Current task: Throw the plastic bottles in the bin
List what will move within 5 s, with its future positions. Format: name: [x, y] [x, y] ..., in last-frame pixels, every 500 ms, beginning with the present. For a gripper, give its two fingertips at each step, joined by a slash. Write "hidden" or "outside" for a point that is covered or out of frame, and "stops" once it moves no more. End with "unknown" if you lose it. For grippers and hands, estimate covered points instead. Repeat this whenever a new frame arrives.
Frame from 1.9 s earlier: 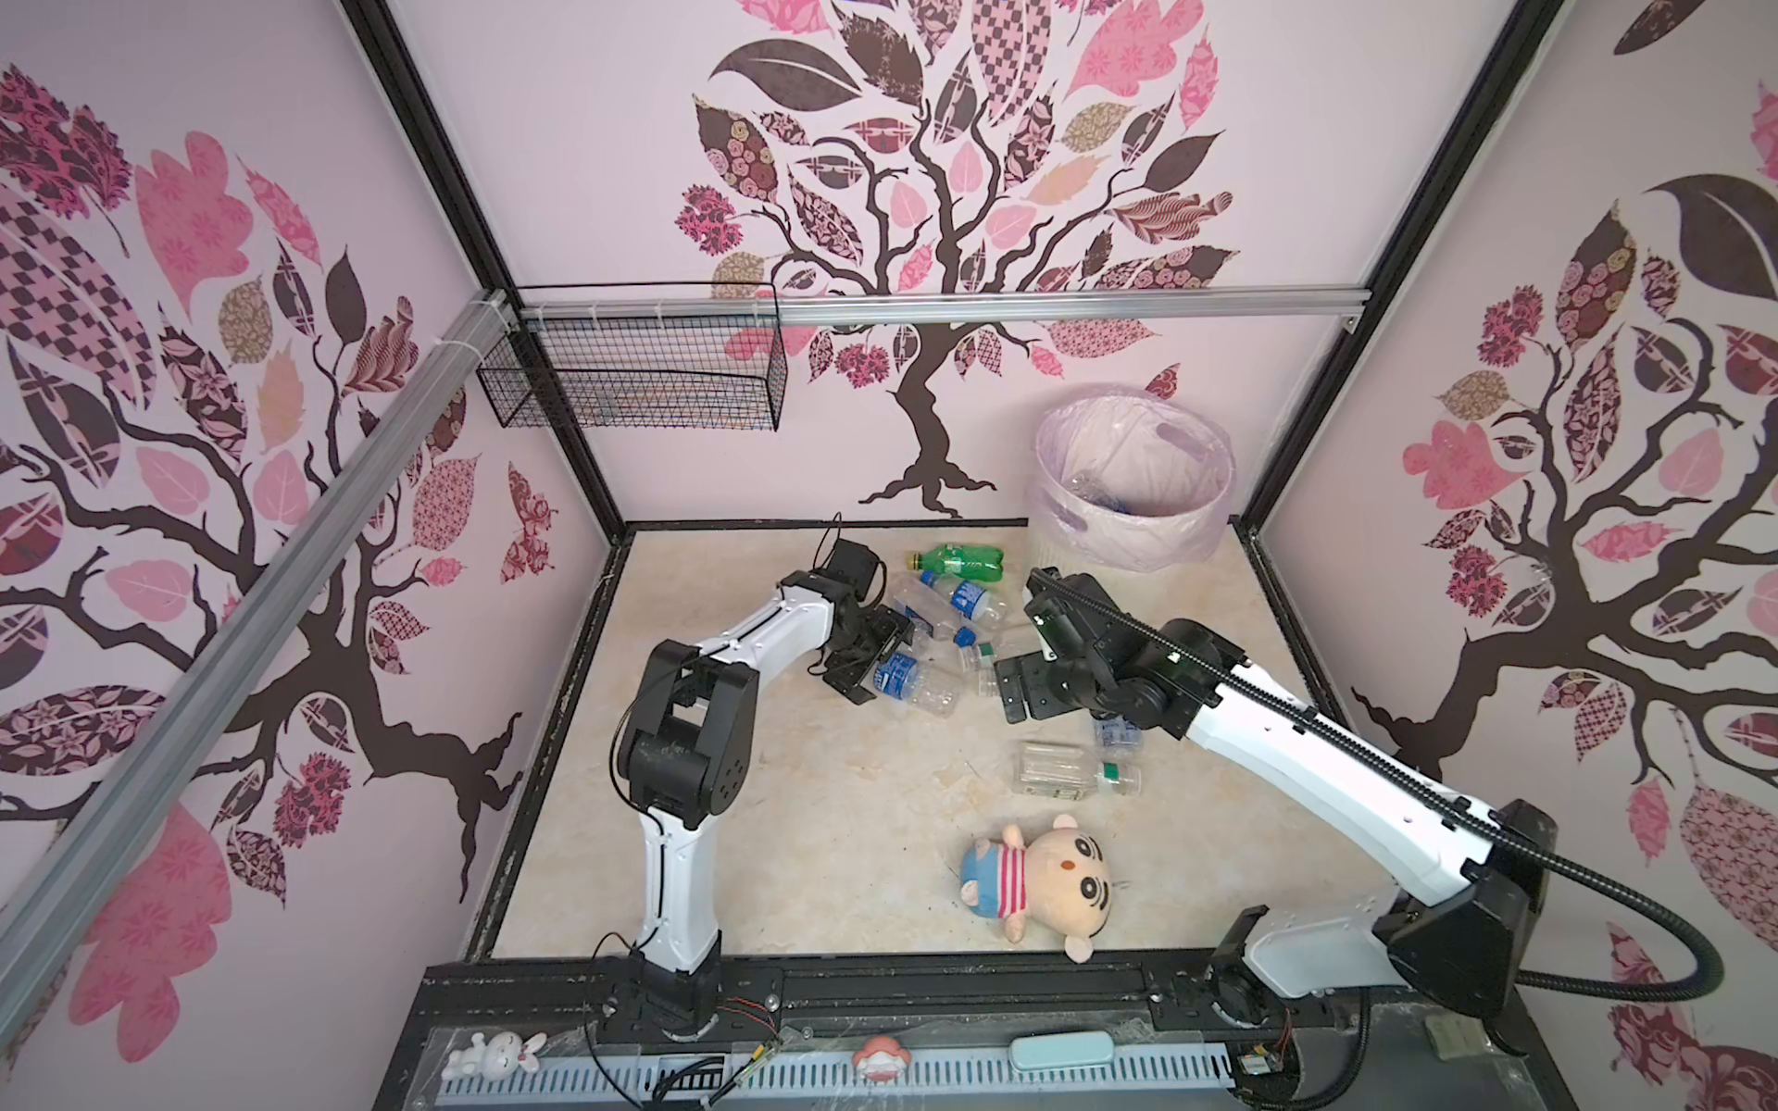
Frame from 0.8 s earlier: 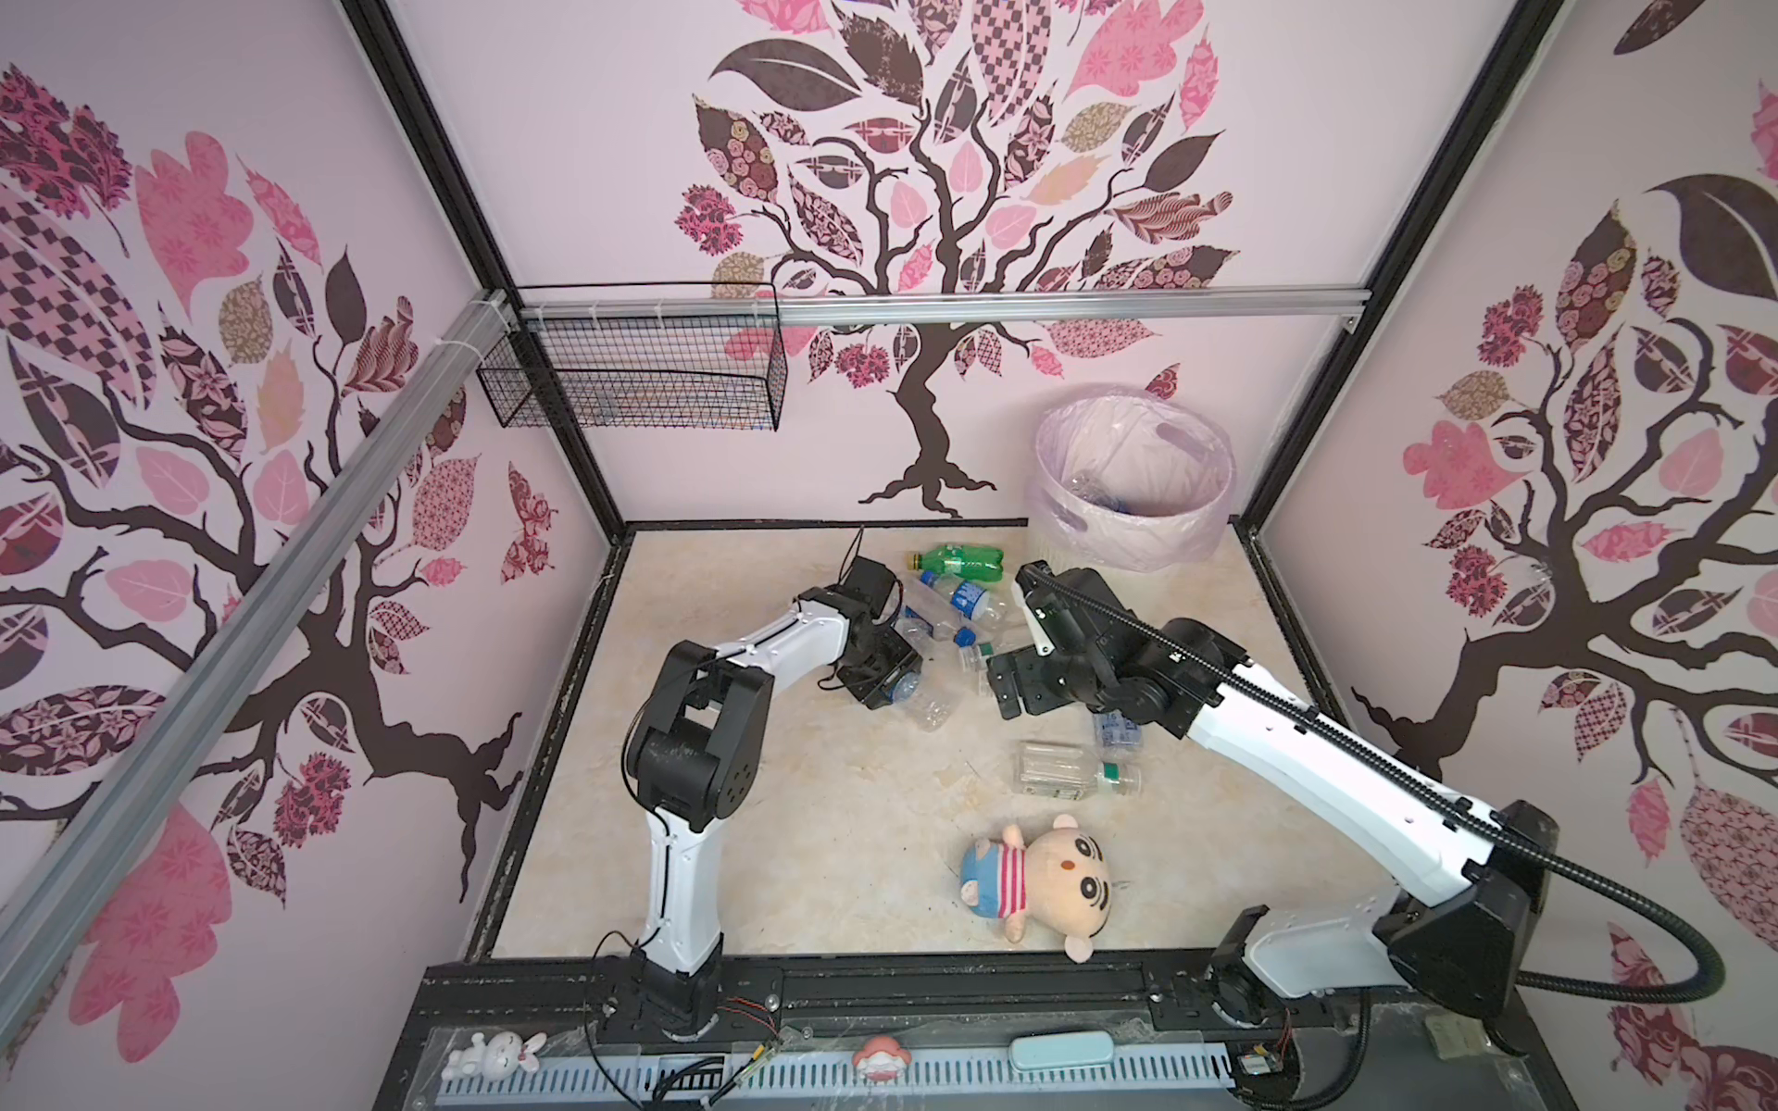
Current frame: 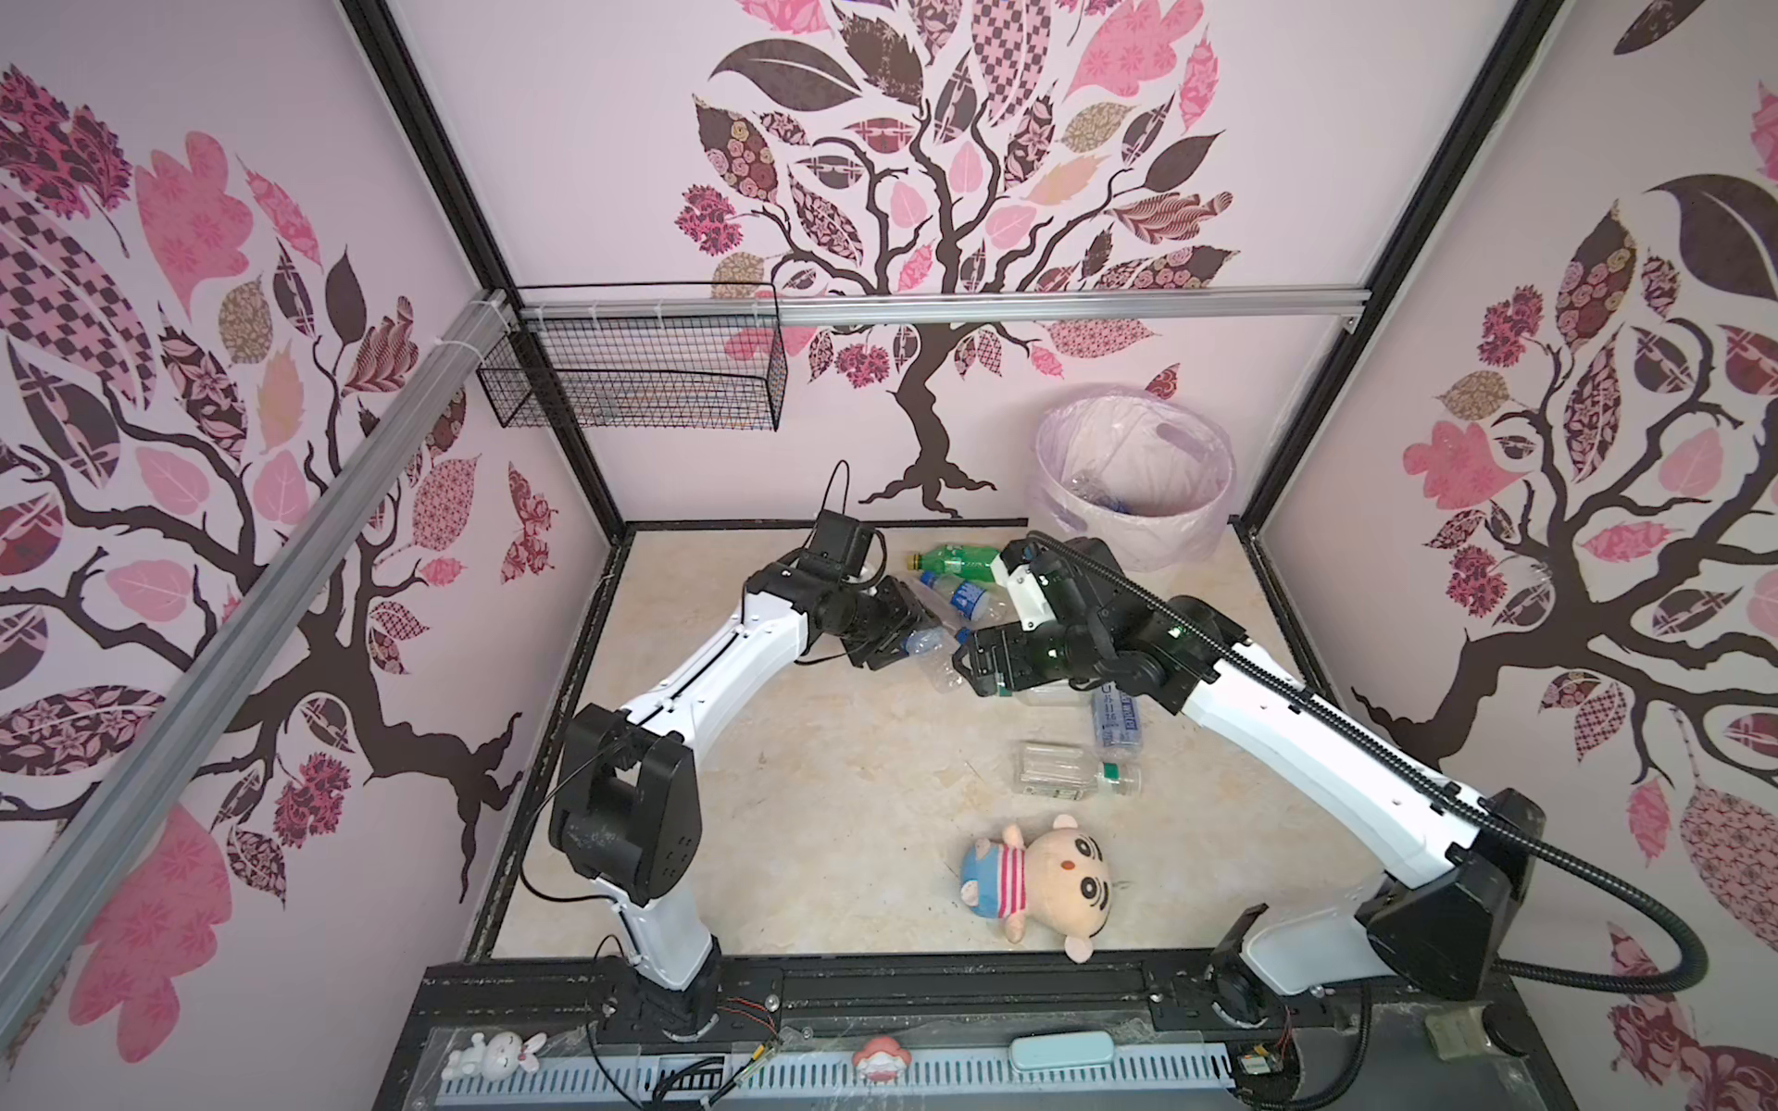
blue-label bottle with white cap: [928, 642] [942, 603] [947, 592] [963, 590] [1046, 509] [1200, 347] hidden hidden hidden hidden hidden
robot's left gripper: [911, 649]/[938, 623] [947, 627]/[970, 598] [957, 620]/[978, 590] [940, 625]/[970, 576] [937, 578]/[970, 517] [1017, 518]/[1067, 467] [1008, 530]/[1064, 484] [991, 532]/[1047, 485] [982, 547]/[1038, 500] [892, 580]/[944, 528] [846, 631]/[890, 580]
robot's right gripper: [954, 662]/[1019, 647] [958, 645]/[1022, 633] [954, 638]/[1006, 629] [962, 633]/[1000, 628] [1022, 563]/[1063, 563] [1186, 362]/[1240, 375] [1164, 344]/[1247, 373] [1153, 380]/[1236, 408] [1147, 387]/[1229, 415] [1095, 475]/[1175, 493] [989, 604]/[1064, 592]

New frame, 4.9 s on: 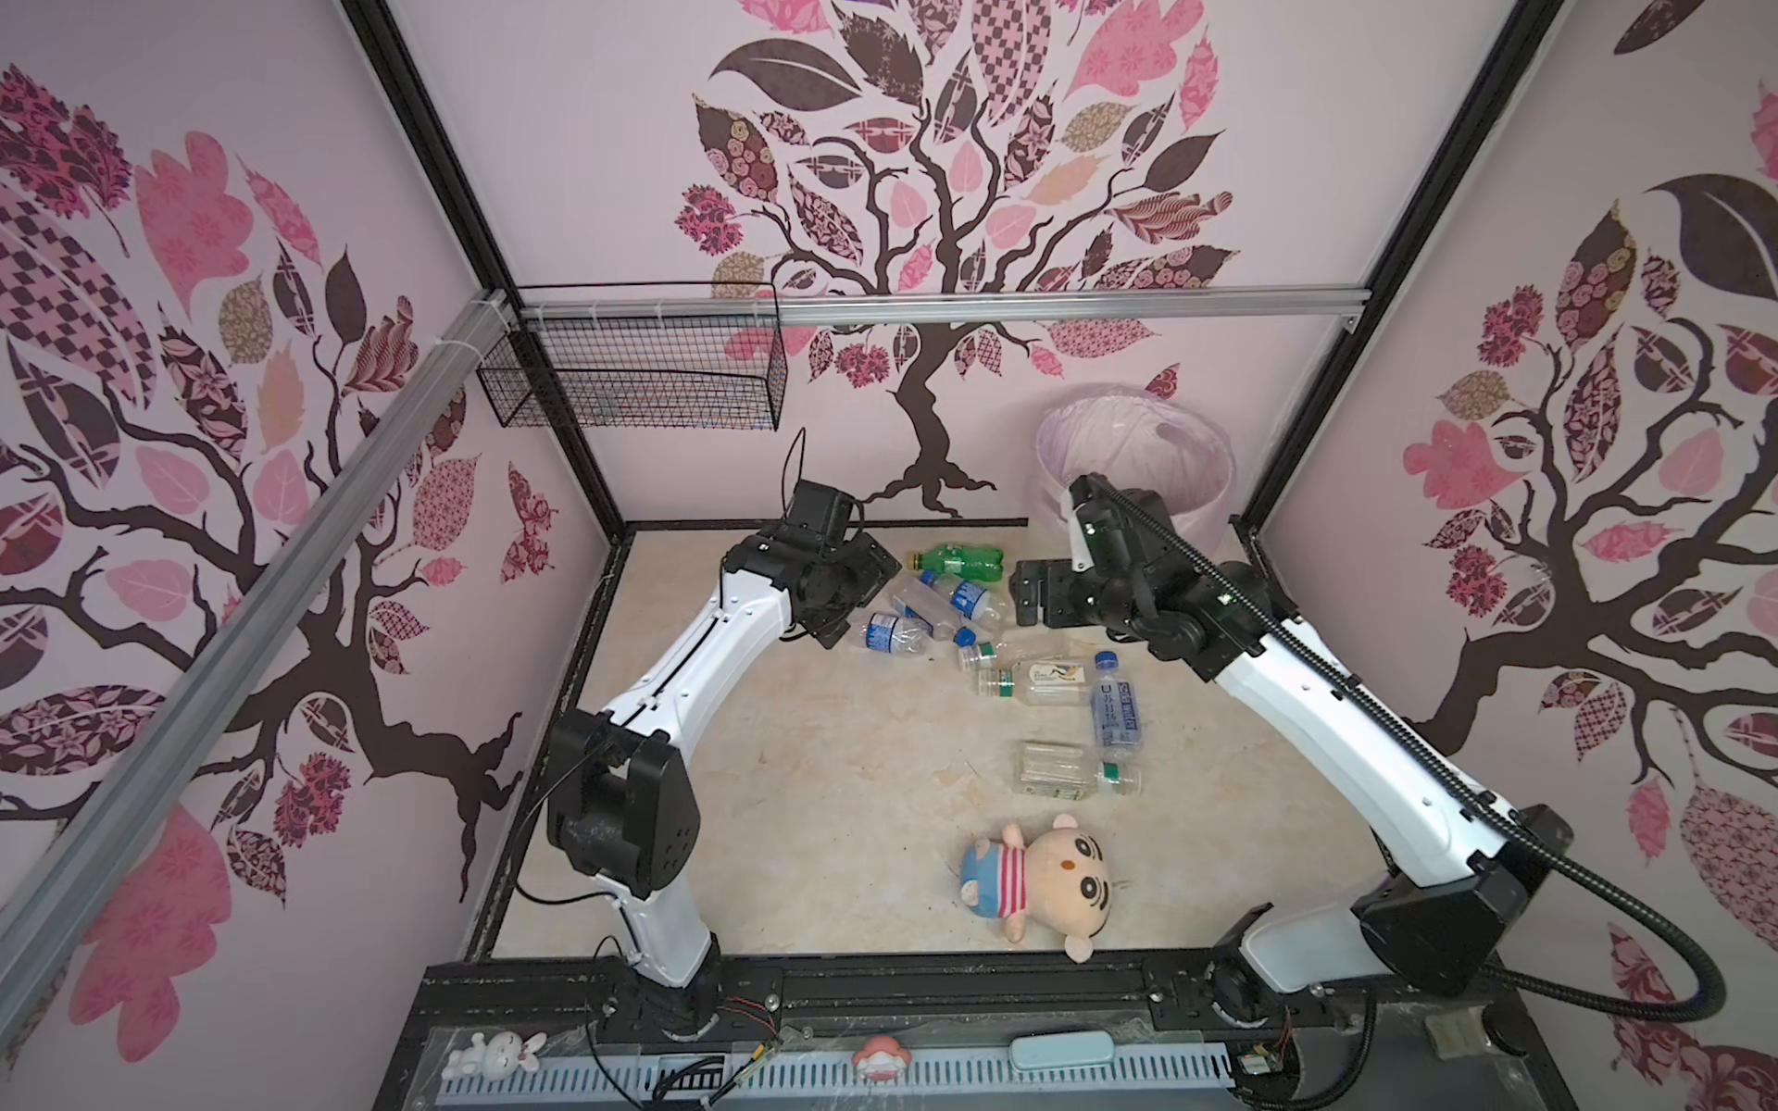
blue-label bottle with blue cap: [889, 633] [888, 634] [887, 635] [884, 636] [875, 636] [868, 645] [880, 643] [898, 647] [911, 649] [918, 646] [958, 568]
robot's left gripper: [849, 622]/[893, 570] [838, 658]/[874, 608] [853, 657]/[881, 605] [850, 641]/[875, 597] [845, 632]/[863, 603] [841, 641]/[860, 615] [859, 624]/[878, 597] [884, 629]/[905, 603] [895, 631]/[917, 605] [896, 627]/[920, 598] [872, 581]/[907, 524]
robot's right gripper: [1011, 584]/[1087, 579] [971, 639]/[1044, 619] [973, 646]/[1044, 624] [964, 653]/[1033, 627] [944, 655]/[1011, 630] [933, 643]/[1001, 625] [915, 648]/[978, 633] [898, 644]/[954, 635] [907, 671]/[946, 669] [906, 670]/[933, 670] [930, 602]/[960, 602]

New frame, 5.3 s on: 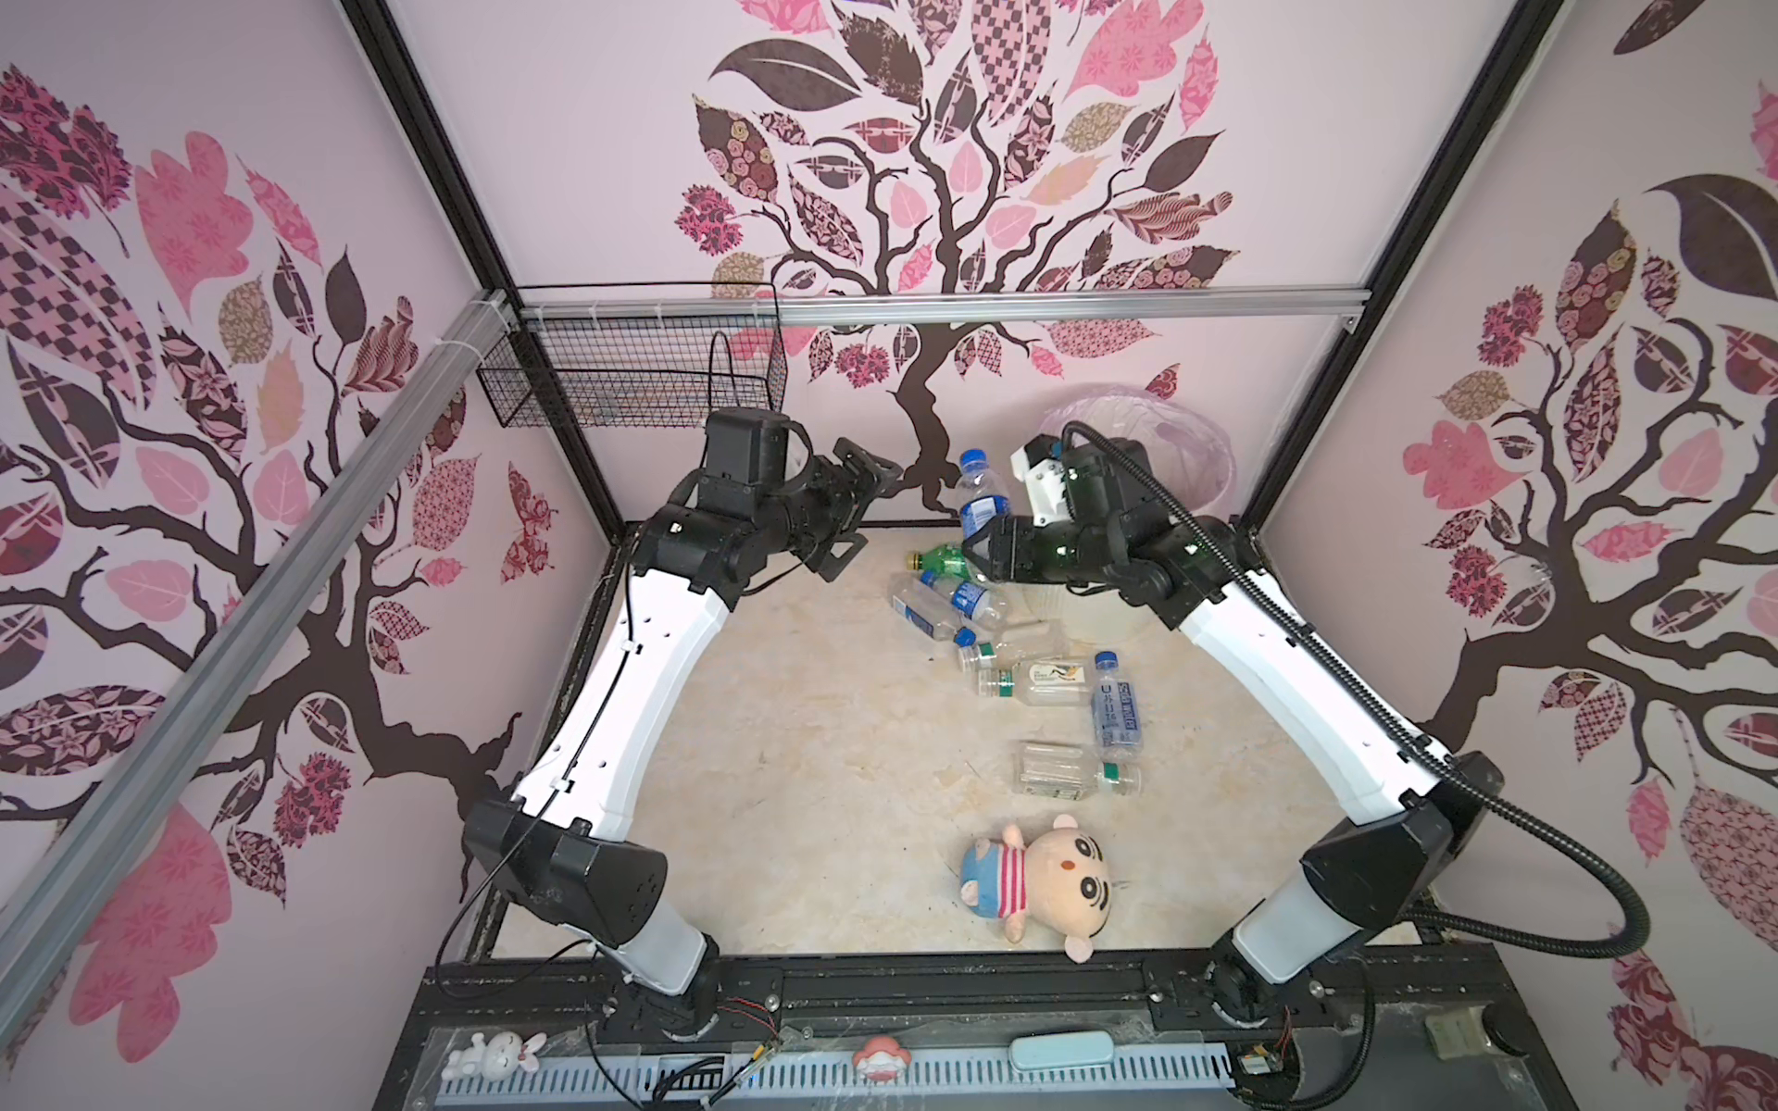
blue-label bottle with blue cap: [983, 517] [1153, 333] [1191, 372] [1123, 493] stops
square red-flower bottle with blue cap: [931, 611] [931, 611] [931, 611] [931, 611] [931, 611] [931, 611] [931, 611] [931, 611] [931, 611] [924, 619] [905, 646]
robot's left gripper: [866, 538]/[901, 471] [941, 508]/[981, 441] [948, 514]/[987, 447] [947, 521]/[986, 453] [942, 535]/[984, 469] [913, 586]/[960, 528] [879, 607]/[921, 554] [892, 597]/[931, 552] [892, 617]/[929, 575] [893, 621]/[923, 585] [873, 647]/[900, 617]
robot's right gripper: [966, 547]/[1000, 549] [1106, 369]/[1156, 374] [1192, 333]/[1267, 363] [1146, 415]/[1223, 443] [1143, 410]/[1219, 439] [1096, 489]/[1172, 510] [1049, 585]/[1122, 596] [1039, 606]/[1112, 609] stops

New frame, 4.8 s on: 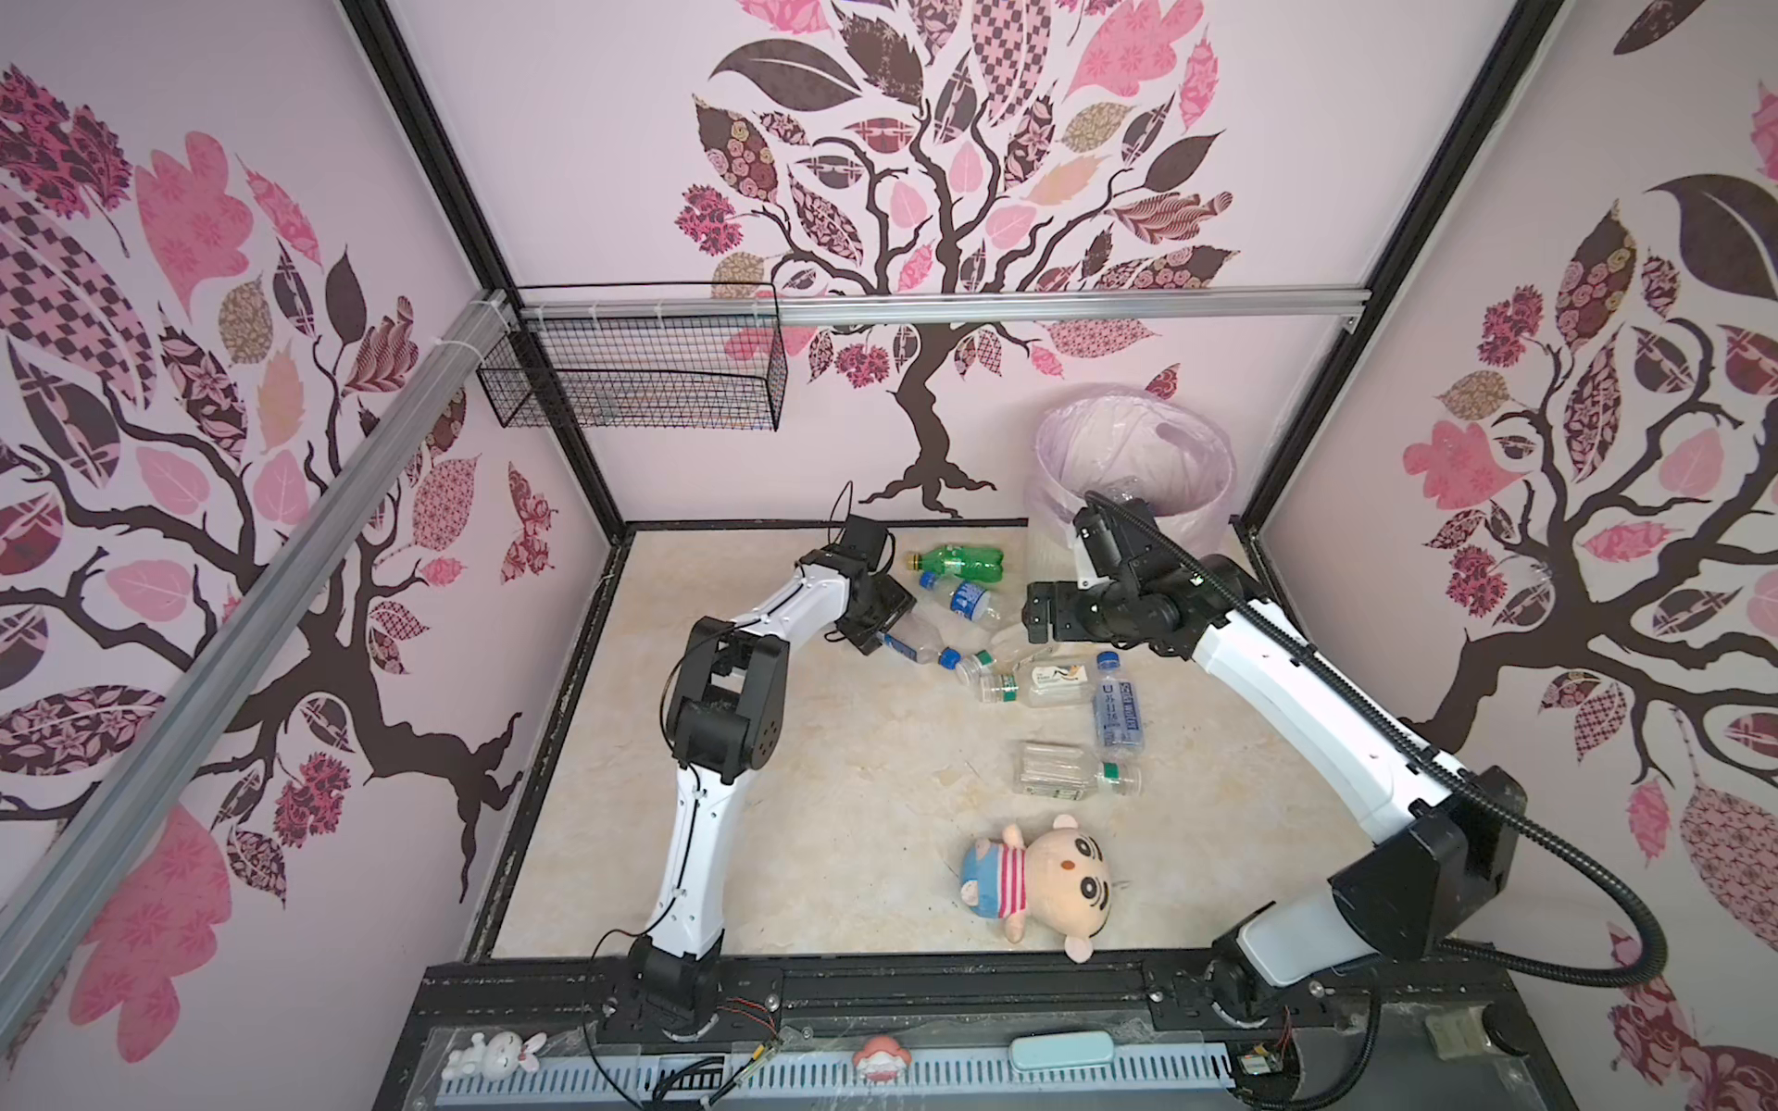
square red-flower bottle with blue cap: [911, 636] [892, 667] [861, 707] [840, 733] [847, 723] [872, 677] [900, 648] [912, 635] [914, 635] [952, 603] [1061, 474]
robot's left gripper: [879, 640]/[906, 609] [859, 665]/[887, 637] [823, 711]/[852, 687] [812, 727]/[842, 706] [822, 709]/[846, 690] [847, 659]/[868, 638] [885, 625]/[906, 605] [893, 622]/[914, 599] [885, 625]/[918, 585] [866, 604]/[905, 550] [912, 561]/[951, 504]
robot's right gripper: [1024, 616]/[1095, 616] [1030, 628]/[1101, 631] [1001, 674]/[1072, 672] [955, 696]/[1024, 682] [927, 693]/[992, 681] [895, 689]/[951, 675] [884, 670]/[932, 658] [896, 655]/[929, 650] [900, 662]/[931, 658] [935, 631]/[967, 629] [1028, 498]/[1065, 504]

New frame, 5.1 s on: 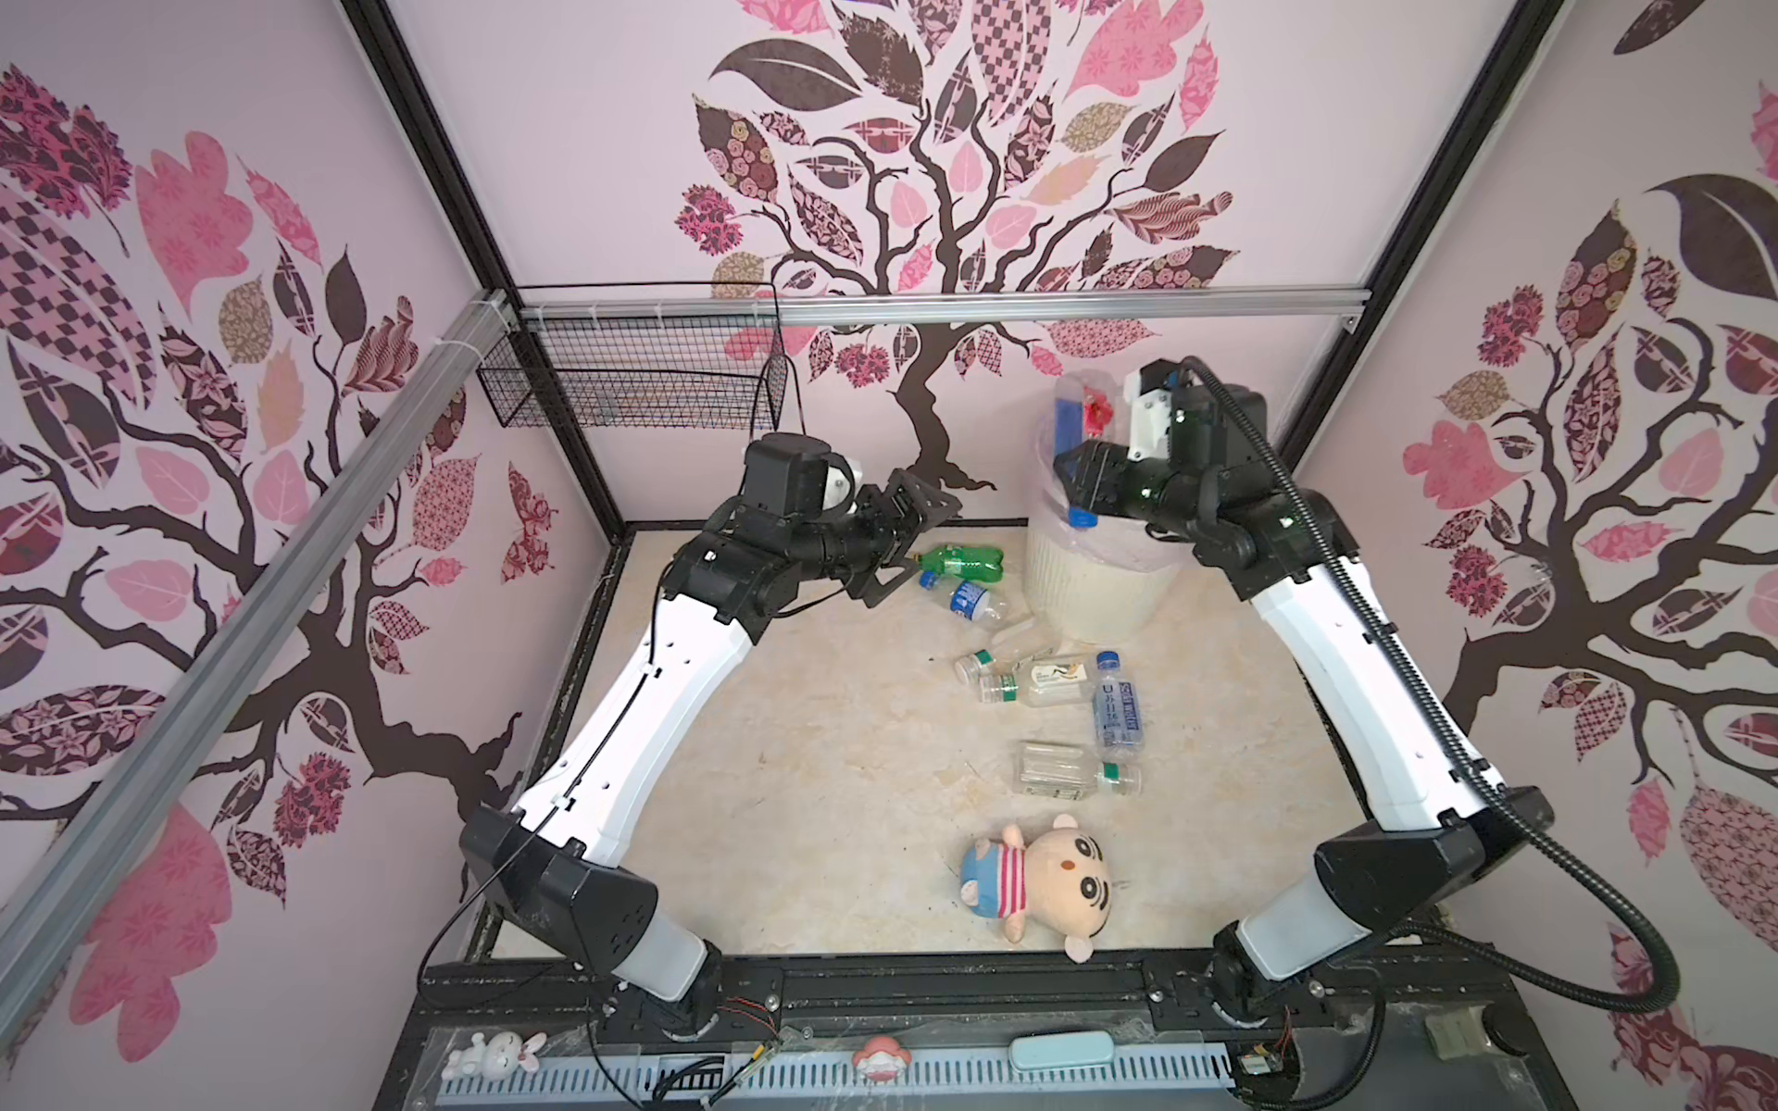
square red-flower bottle with blue cap: [1086, 444] [1236, 272] [1144, 439] [1120, 497] stops
clear square bottle with green neck: [1067, 769] [1067, 769] [1067, 769] [1067, 769] [1067, 769] [1067, 769] [1067, 769] [1065, 769] [1061, 767] [1047, 764] [961, 750]
robot's left gripper: [919, 564]/[959, 506] [948, 553]/[989, 493] [949, 559]/[989, 499] [947, 567]/[989, 507] [926, 573]/[972, 517] [878, 596]/[940, 560] [900, 621]/[975, 629] [860, 610]/[933, 637] [856, 602]/[925, 632] [854, 623]/[924, 649] [826, 669]/[898, 673]
robot's right gripper: [1055, 463]/[1094, 468] [1179, 305]/[1233, 315] [1130, 366]/[1202, 393] [1137, 367]/[1211, 397] [1121, 405]/[1192, 434] [1075, 482]/[1148, 501] [1105, 651]/[1178, 673] [1098, 749]/[1166, 778] [1081, 752]/[1145, 781] [1053, 747]/[1113, 778] [970, 722]/[1029, 747]

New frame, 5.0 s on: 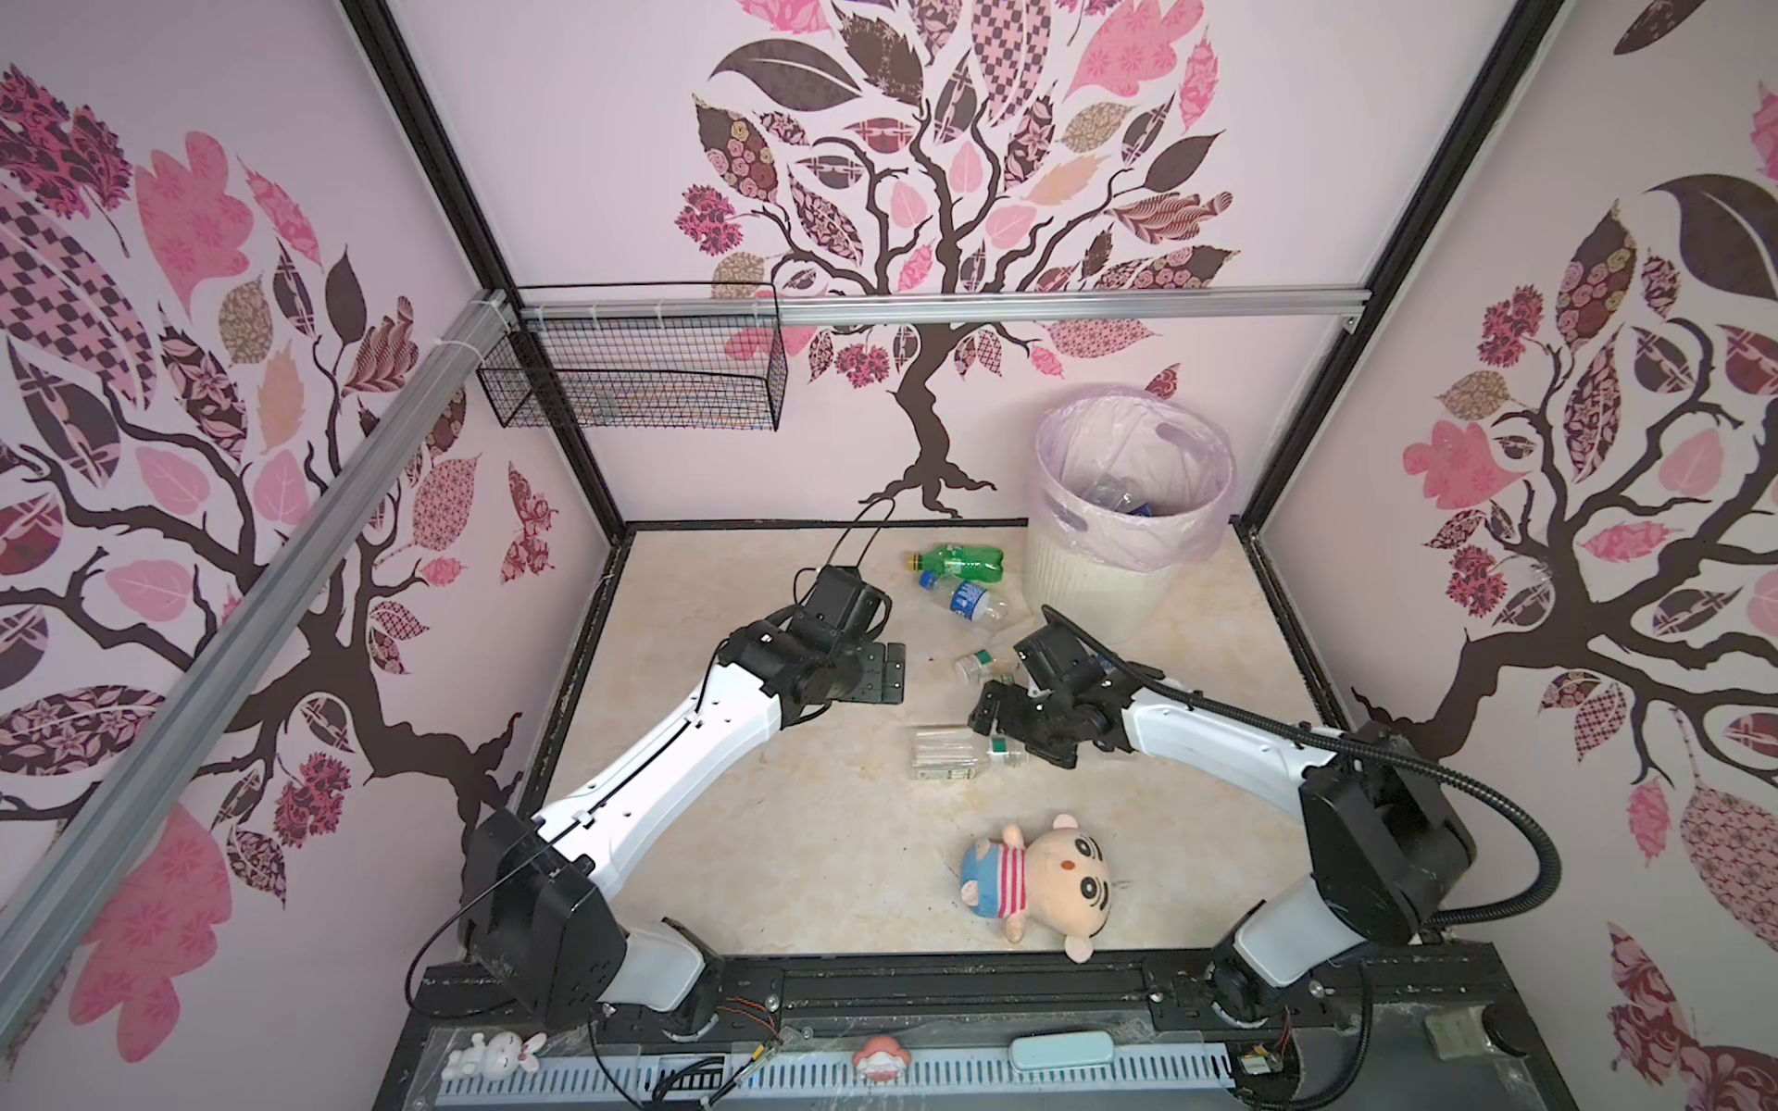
clear square bottle with green neck: [961, 750] [950, 750] [950, 750] [950, 750] [950, 750] [950, 755] [939, 764] [967, 720] [1005, 662] [1019, 649] [1025, 653]
robot's left gripper: [826, 669]/[898, 673] [846, 705]/[914, 705] [885, 738]/[949, 754] [906, 717]/[963, 749] [925, 721]/[974, 765] [925, 728]/[968, 770] [912, 755]/[948, 786] [938, 741]/[974, 762] [996, 675]/[1038, 685] stops
robot's right gripper: [970, 722]/[1029, 747] [979, 708]/[1040, 732] [1035, 684]/[1098, 712] [1062, 688]/[1124, 722] [1068, 695]/[1129, 729] [1074, 696]/[1136, 730] [1069, 696]/[1129, 731] [1064, 672]/[1122, 707] [1054, 591]/[1103, 626] [1030, 583]/[1065, 612] [1010, 593]/[1034, 613]

